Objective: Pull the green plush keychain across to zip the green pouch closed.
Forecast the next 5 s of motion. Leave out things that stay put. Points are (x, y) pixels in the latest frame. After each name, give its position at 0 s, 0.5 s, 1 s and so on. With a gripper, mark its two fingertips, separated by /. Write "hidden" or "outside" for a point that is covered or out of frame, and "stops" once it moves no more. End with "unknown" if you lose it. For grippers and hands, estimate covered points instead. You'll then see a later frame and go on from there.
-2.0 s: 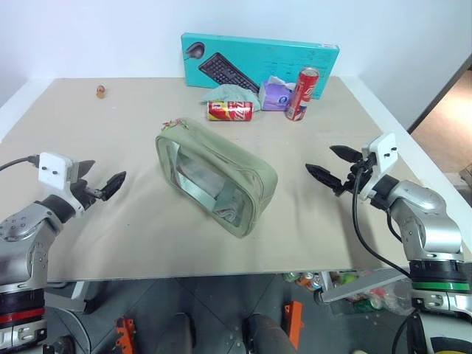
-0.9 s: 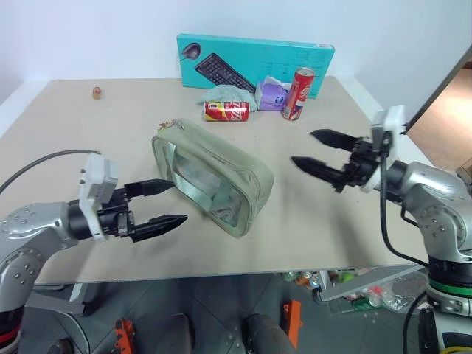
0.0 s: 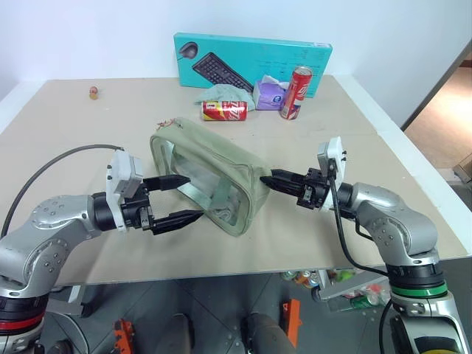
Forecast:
green pouch with clear window: (211, 176) (218, 173) (239, 162) (239, 164) (239, 164) (237, 164) (231, 167) (230, 177) (230, 181) (231, 180) (237, 181)
green plush keychain: (173, 132) (175, 132) (184, 135) (182, 136) (182, 136) (181, 137) (170, 145) (163, 157) (162, 159) (163, 159) (168, 159)
left gripper: (190, 179)/(204, 212) (191, 179)/(206, 212) (193, 179)/(209, 211) (193, 181)/(207, 213) (198, 177)/(212, 209) (199, 177)/(213, 209) (196, 178)/(209, 208) (188, 172)/(203, 201) (150, 141)/(169, 163) (142, 142)/(158, 166) (166, 147)/(170, 169)
right gripper: (268, 171)/(260, 178) (277, 160)/(269, 167) (298, 138)/(296, 148) (327, 98)/(309, 126) (294, 150)/(274, 176) (293, 161)/(282, 169) (288, 156)/(277, 164) (290, 160)/(280, 169) (291, 167)/(281, 175) (291, 165)/(282, 173) (297, 169)/(288, 178)

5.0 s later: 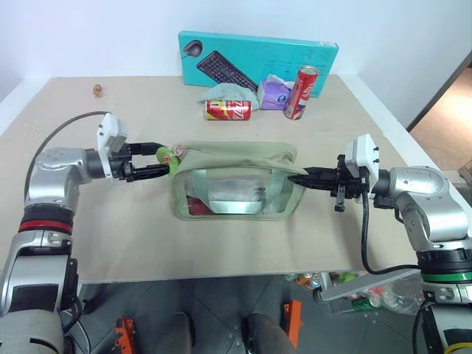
green plush keychain: (168, 159) (169, 156) (162, 159) (191, 140) (214, 139) (223, 149) (219, 151) (215, 151) (216, 152) stops
left gripper: (166, 147)/(170, 169) (167, 150)/(168, 157) (157, 150)/(159, 156) (188, 127)/(189, 136) (212, 127)/(213, 136) (217, 134)/(219, 151) (204, 129)/(206, 164) (173, 141)/(186, 171) (169, 163)/(191, 182) (181, 175)/(190, 182) (184, 176)/(191, 180)
right gripper: (297, 169)/(288, 178) (299, 170)/(290, 179) (299, 170)/(290, 179) (299, 169)/(289, 178) (299, 170)/(290, 178) (299, 169)/(289, 178) (298, 169)/(288, 178) (294, 167)/(285, 176) (294, 167)/(285, 176) (296, 168)/(286, 177) (286, 149)/(276, 176)

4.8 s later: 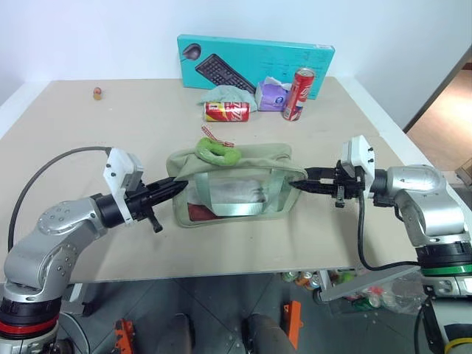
green pouch with clear window: (234, 184) (237, 184) (242, 184) (245, 184) (249, 179) (249, 174) (247, 170) (247, 167) (246, 168) stops
green plush keychain: (218, 151) (222, 149) (224, 150) (226, 146) (241, 125) (268, 109) (308, 110) (333, 117) (324, 157) (307, 192) (300, 190)
left gripper: (182, 177)/(189, 181) (187, 173)/(193, 178) (189, 174)/(196, 179) (191, 173)/(197, 178) (193, 165)/(200, 170) (192, 156)/(199, 160) (190, 154)/(196, 158) (190, 153)/(196, 157) (189, 153)/(195, 157) (188, 153)/(194, 157) (183, 151)/(192, 157)
right gripper: (301, 170)/(288, 183) (264, 119)/(257, 166) (241, 139)/(237, 166) (235, 148)/(232, 160) (253, 126)/(248, 135) (279, 108)/(275, 117) (318, 109)/(314, 116) (343, 116)/(338, 123) (330, 155)/(325, 160) (309, 184)/(305, 189) (312, 173)/(305, 182)

